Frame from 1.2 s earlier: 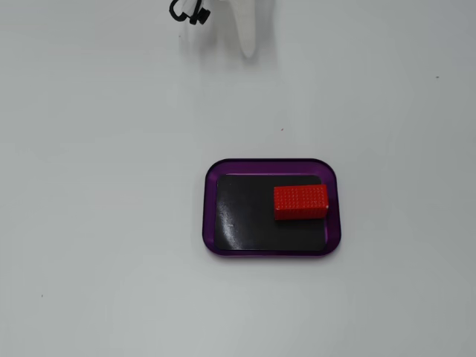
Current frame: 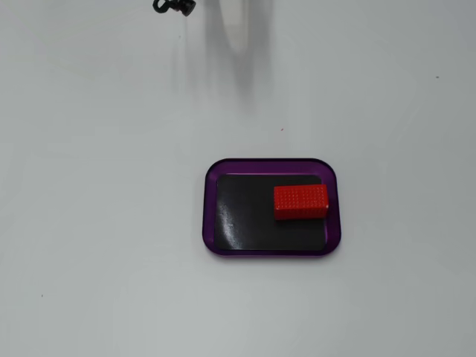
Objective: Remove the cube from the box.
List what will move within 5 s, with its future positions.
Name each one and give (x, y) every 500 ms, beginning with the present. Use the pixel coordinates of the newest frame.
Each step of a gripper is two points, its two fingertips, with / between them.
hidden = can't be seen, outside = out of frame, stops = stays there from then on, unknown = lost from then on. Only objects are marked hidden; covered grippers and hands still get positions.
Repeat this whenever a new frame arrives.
red block: (300, 202) (300, 202) (300, 202) (300, 202) (300, 202) (300, 202) (300, 197) (293, 170) (278, 124) (267, 90) (268, 99)
white robot gripper: (238, 51)/(239, 48) (267, 110)/(264, 94) (295, 169)/(290, 139) (320, 219)/(311, 177) (326, 237)/(313, 182) (309, 238)/(303, 189) (302, 223)/(299, 187) (294, 191)/(292, 162) (279, 145)/(278, 116) (268, 110)/(266, 79) (268, 122)/(266, 80)

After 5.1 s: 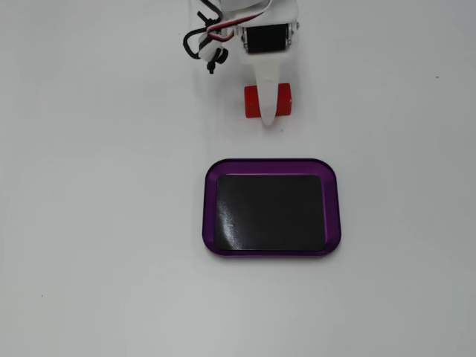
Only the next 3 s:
white robot gripper: (268, 124)/(266, 80) (251, 98)/(251, 60) (234, 71)/(237, 39) (225, 68)/(228, 41) (225, 69)/(229, 43) (227, 65)/(230, 47) (229, 60)/(231, 52)

